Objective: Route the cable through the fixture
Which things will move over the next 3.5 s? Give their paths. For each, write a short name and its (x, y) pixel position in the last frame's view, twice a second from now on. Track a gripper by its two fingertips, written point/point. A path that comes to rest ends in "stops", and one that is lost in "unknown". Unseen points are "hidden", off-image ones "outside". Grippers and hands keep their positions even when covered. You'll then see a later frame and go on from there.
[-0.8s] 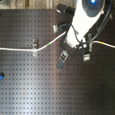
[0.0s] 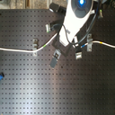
white cable with colored marks: (59, 33) (57, 34) (56, 35) (56, 35) (56, 35) (56, 35) (56, 33) (56, 33)
robot's right gripper: (71, 29)/(72, 27) (68, 28)/(68, 27) (64, 28)/(64, 27) (62, 28)/(62, 27) (61, 28)/(61, 27) (62, 28)/(62, 27) (63, 29)/(63, 28) (61, 29)/(61, 27)

